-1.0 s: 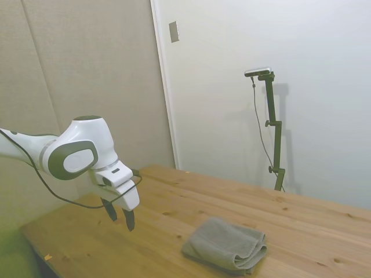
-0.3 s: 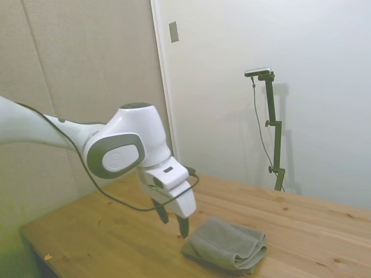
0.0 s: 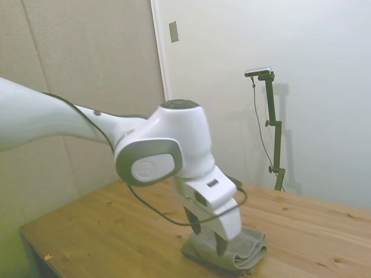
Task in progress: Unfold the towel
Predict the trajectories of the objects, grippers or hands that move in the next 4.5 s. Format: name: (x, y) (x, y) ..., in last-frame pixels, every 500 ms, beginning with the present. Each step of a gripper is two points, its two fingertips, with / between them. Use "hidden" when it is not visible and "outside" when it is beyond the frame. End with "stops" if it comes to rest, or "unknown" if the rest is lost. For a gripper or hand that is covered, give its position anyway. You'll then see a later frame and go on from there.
gray towel: (225, 246) (225, 246) (225, 246) (225, 246) (224, 245) (221, 243) (218, 240) (213, 239) (205, 238) (198, 238)
robot gripper: (198, 235)/(220, 256) (225, 250)/(250, 276) (218, 248)/(238, 267) (222, 253)/(237, 268) (223, 254)/(233, 264) (211, 234)/(219, 241) (199, 214)/(204, 218) (185, 199)/(189, 201) (164, 201)/(170, 204) (144, 204)/(152, 207)

